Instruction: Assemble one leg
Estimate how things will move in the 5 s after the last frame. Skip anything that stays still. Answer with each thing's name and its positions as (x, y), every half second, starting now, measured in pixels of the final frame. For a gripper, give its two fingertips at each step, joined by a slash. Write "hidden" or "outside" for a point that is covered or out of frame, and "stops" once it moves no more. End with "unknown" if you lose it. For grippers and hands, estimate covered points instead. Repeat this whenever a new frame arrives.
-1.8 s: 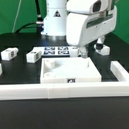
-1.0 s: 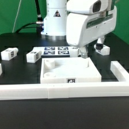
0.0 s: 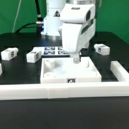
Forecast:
white square tabletop: (70, 71) (70, 71) (70, 71) (70, 71) (70, 71) (70, 71) (71, 71) (73, 71) (82, 72) (90, 73) (92, 74)
gripper: (78, 62)/(84, 54) (76, 63)/(78, 56) (75, 63)/(72, 54) (73, 63)/(70, 55) (72, 64)/(69, 56) (72, 66)/(69, 59) (71, 63)/(70, 62) (71, 63)/(71, 62) (81, 63)/(81, 63) (90, 65)/(90, 65) (91, 66)/(90, 64)

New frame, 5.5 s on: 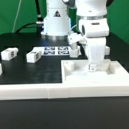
gripper: (92, 69)/(89, 62) (92, 69)/(89, 61) (92, 52)/(91, 46) (90, 52)/(92, 47) (91, 51)/(103, 47) (92, 50)/(108, 47) (99, 46)/(113, 44) (98, 45)/(112, 42) (96, 50)/(110, 47) (95, 50)/(109, 47) (95, 51)/(108, 49)

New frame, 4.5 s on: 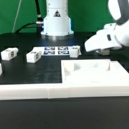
white table leg with tags: (102, 50) hidden hidden (101, 39) (101, 40) (102, 43) (101, 45) (101, 43) (105, 41) (108, 40) (108, 40)
gripper: (95, 50)/(109, 47) (95, 51)/(108, 49) (99, 50)/(105, 49) (98, 46)/(104, 45) (99, 41)/(105, 39) (100, 43)/(106, 42) (98, 46)/(105, 44) (94, 42)/(101, 41) (95, 40)/(103, 39) (104, 37)/(112, 36) (104, 38)/(112, 36)

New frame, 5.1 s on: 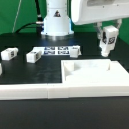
white table leg with tags: (109, 41) (115, 50) (115, 53) (114, 55) (117, 60) (117, 64) (117, 65) (116, 65) stops
gripper: (104, 38)/(113, 36) (110, 47)/(118, 45) (110, 50)/(119, 48) (109, 52)/(118, 50) (112, 56)/(121, 54) (112, 62)/(121, 60) (113, 62)/(122, 60) (107, 63)/(126, 59) (107, 61)/(127, 57) (106, 55)/(126, 51) (104, 56)/(125, 51)

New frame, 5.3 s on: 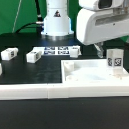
gripper: (104, 55)/(125, 50) (105, 59)/(125, 53) (110, 59)/(124, 55) (111, 59)/(120, 56) (110, 58)/(121, 58) (111, 57)/(122, 59) (108, 57)/(127, 60) (108, 59)/outside (108, 61)/(128, 56) (112, 61)/(123, 57) (112, 60)/(122, 58)

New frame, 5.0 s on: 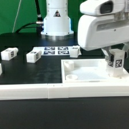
gripper: (112, 60)/(122, 58) (110, 60)/(122, 60) (112, 59)/(122, 61) (105, 58)/outside (107, 59)/outside (108, 62)/(127, 55) (113, 60)/(121, 57) (111, 60)/(122, 58) (109, 59)/(121, 59) (110, 58)/(119, 60) (105, 57)/(126, 62)

